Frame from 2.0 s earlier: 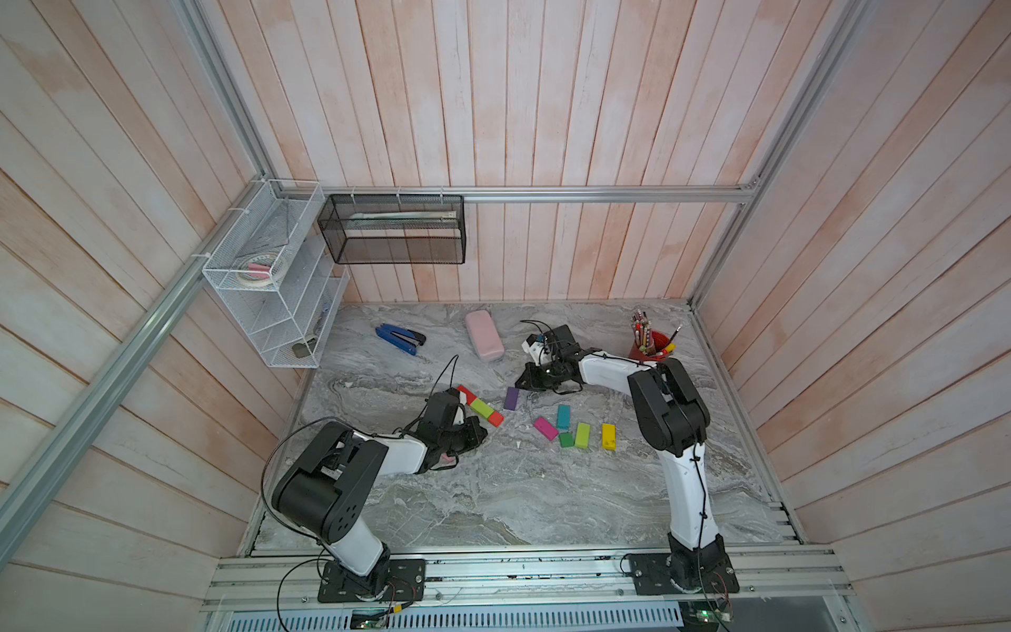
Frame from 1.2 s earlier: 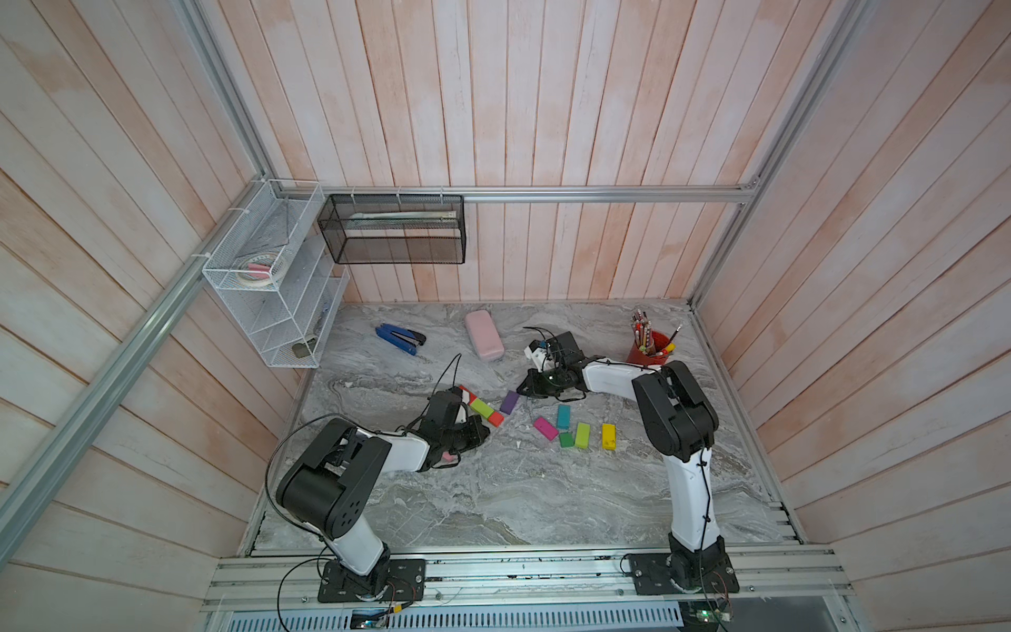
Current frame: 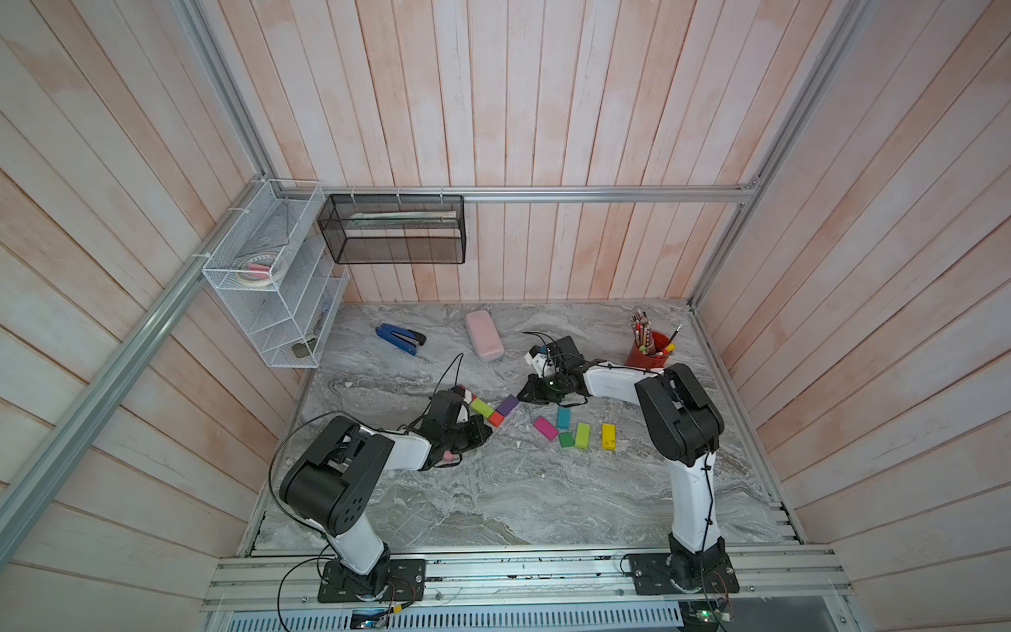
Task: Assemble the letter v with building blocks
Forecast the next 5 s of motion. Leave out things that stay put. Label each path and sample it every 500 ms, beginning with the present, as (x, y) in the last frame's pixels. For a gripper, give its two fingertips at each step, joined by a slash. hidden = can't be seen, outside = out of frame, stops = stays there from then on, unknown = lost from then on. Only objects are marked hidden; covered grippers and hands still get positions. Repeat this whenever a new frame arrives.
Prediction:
light pink block: (444, 450) (444, 450) (444, 450) (444, 450) (444, 450) (444, 450) (444, 450) (443, 450) (442, 450) (469, 393) (495, 366)
robot's left gripper: (491, 432)/(491, 432) (491, 432)/(491, 432) (491, 431)/(491, 431) (491, 431)/(491, 431) (463, 407)/(463, 407) (412, 435)/(424, 423) (403, 445)/(413, 428) (396, 447)/(405, 429) (398, 444)/(406, 428) (399, 438)/(406, 427) (430, 413)/(439, 407)
robot's right gripper: (517, 398)/(518, 398) (515, 395)/(515, 396) (512, 397)/(513, 397) (512, 393)/(517, 393) (511, 391)/(522, 388) (466, 425)/(480, 410) (442, 451)/(455, 427) (442, 461)/(453, 436) (444, 453)/(447, 445) (462, 409)/(469, 402) (491, 366)/(499, 362)

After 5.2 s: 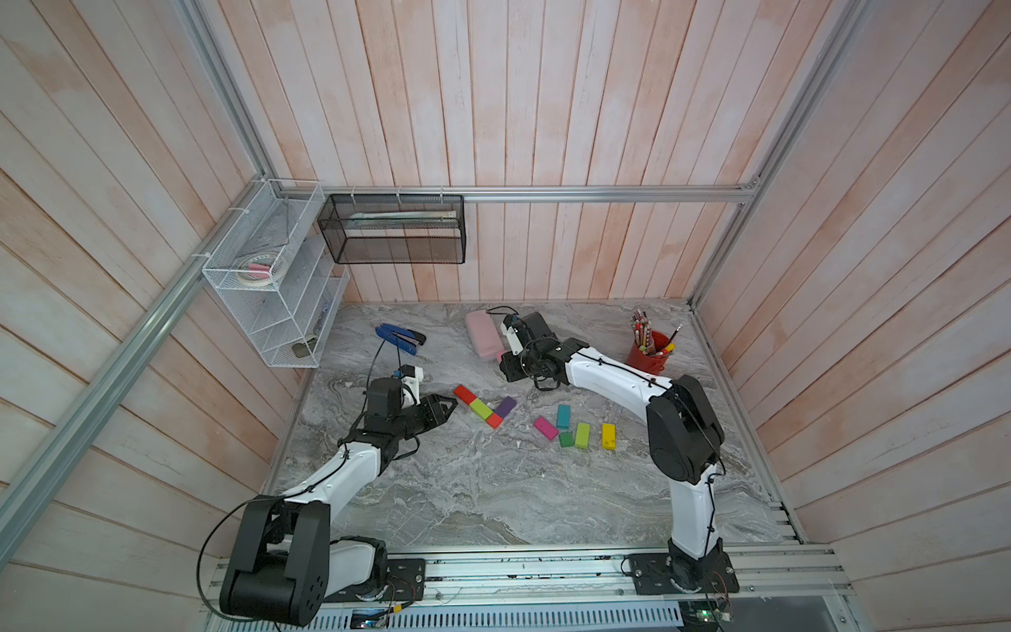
light pink block: (506, 367) hidden hidden (521, 390) stops
robot's left gripper: (448, 407)/(457, 402) (466, 416)/(476, 413) (471, 417)/(477, 415) (472, 427)/(477, 425) (474, 434)/(476, 433) stops
robot's right gripper: (501, 367)/(510, 364) (516, 379)/(524, 378) (517, 391)/(526, 391) (523, 387)/(539, 389) (534, 390)/(536, 390) (527, 394)/(530, 394) (526, 395)/(528, 396) (524, 399)/(526, 399) (523, 399)/(525, 399) (537, 384)/(539, 385) (527, 376)/(530, 377)

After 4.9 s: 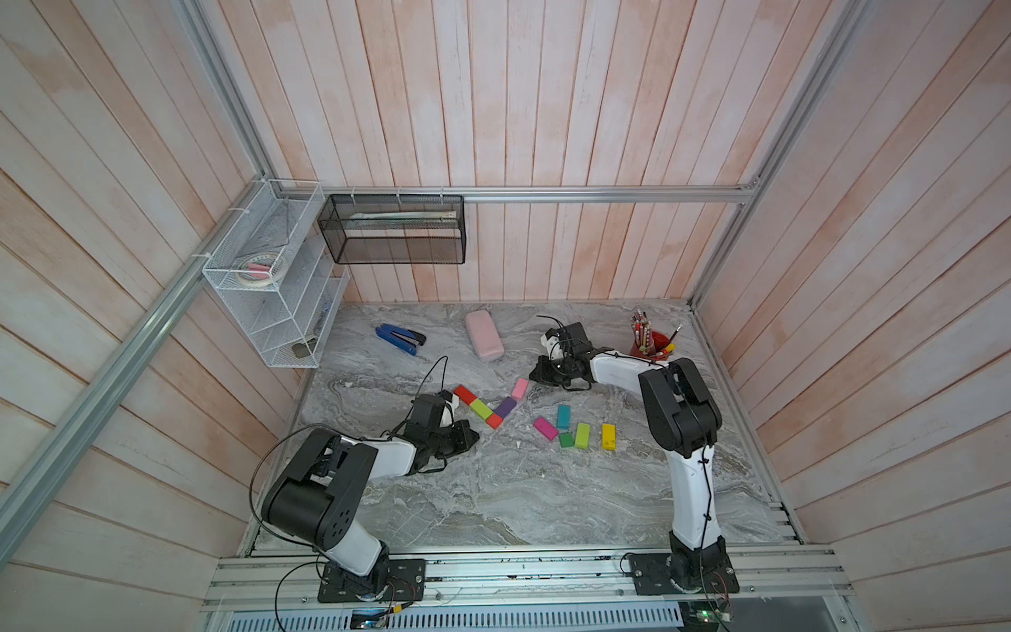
robot's right gripper: (529, 377)/(531, 377) (524, 377)/(526, 378) (524, 378)/(526, 379) (524, 380)/(526, 380) (521, 377)/(524, 378) (519, 379)/(523, 380) (531, 377)/(537, 379) (522, 406)/(528, 406) (510, 433)/(515, 432) (501, 429)/(506, 428) (499, 429)/(503, 428)

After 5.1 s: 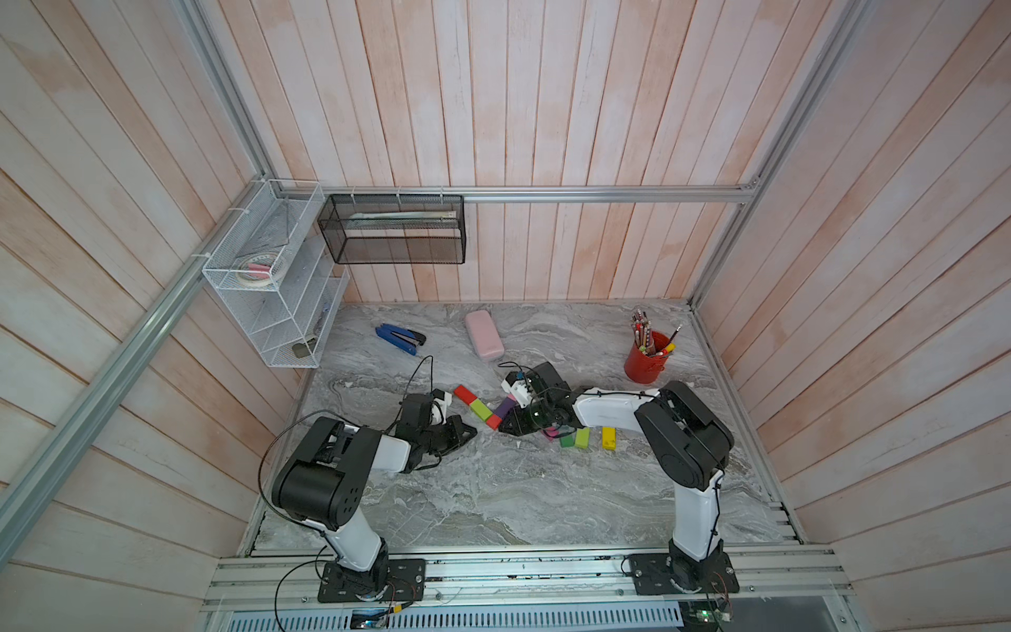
robot's left gripper: (476, 432)/(476, 432) (479, 433)/(479, 433) (479, 433)/(479, 433) (480, 432)/(480, 432) (488, 420)/(494, 420) (508, 412)/(520, 415) (514, 423)/(526, 426) stops
robot's right gripper: (498, 429)/(503, 428) (497, 428)/(502, 427) (496, 428)/(501, 427) (495, 428)/(500, 427) (502, 406)/(516, 401) (541, 413)/(565, 406) (543, 420)/(565, 412) (546, 415)/(566, 410) stops

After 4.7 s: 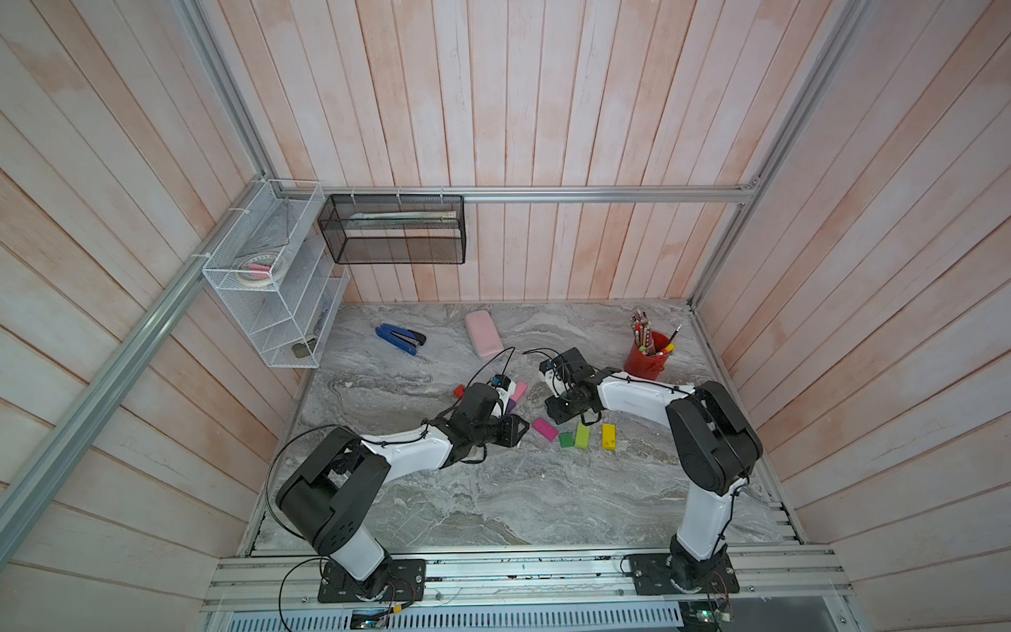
robot's left gripper: (517, 424)/(528, 427) (518, 427)/(529, 429) (519, 426)/(530, 428) (519, 425)/(530, 428) (532, 424)/(544, 429) (536, 423)/(549, 430) stops
robot's right gripper: (549, 414)/(558, 409) (553, 418)/(562, 413) (556, 420)/(564, 415) (559, 424)/(574, 416) (574, 414)/(594, 415) (570, 433)/(589, 435) (578, 426)/(579, 427) (572, 428)/(581, 428) (565, 435)/(576, 434) stops

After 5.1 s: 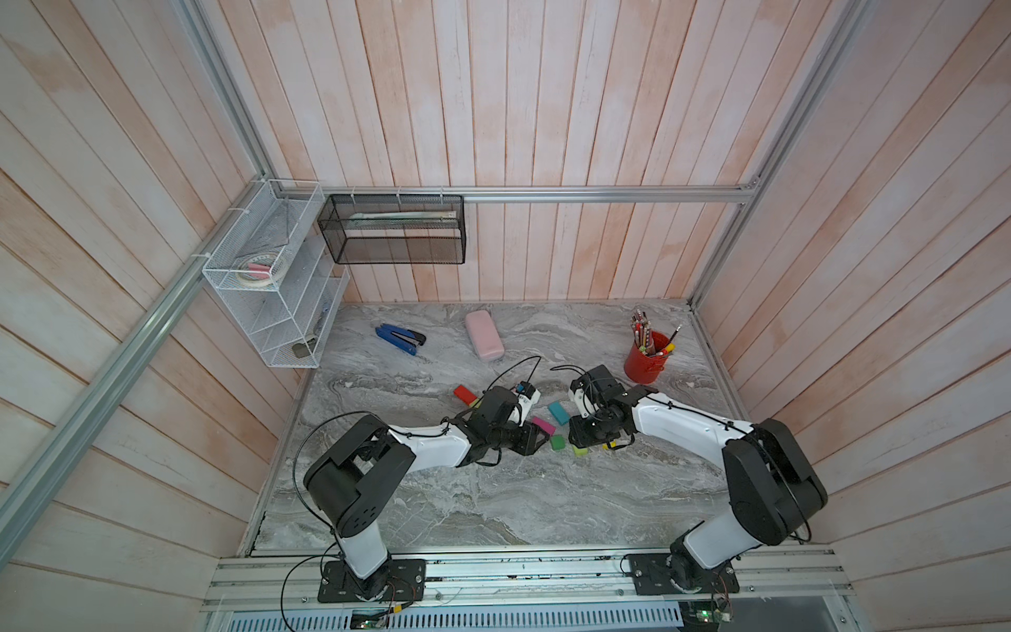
robot's left gripper: (536, 432)/(548, 438) (541, 432)/(553, 436) (541, 432)/(553, 435) (547, 428)/(555, 430) (557, 431)/(557, 431) stops
robot's right gripper: (570, 440)/(584, 437) (572, 447)/(581, 444) (570, 443)/(580, 438) (574, 419)/(587, 417) (585, 456)/(585, 456) (587, 453)/(587, 453) (585, 451)/(585, 451) (584, 447)/(584, 447) stops

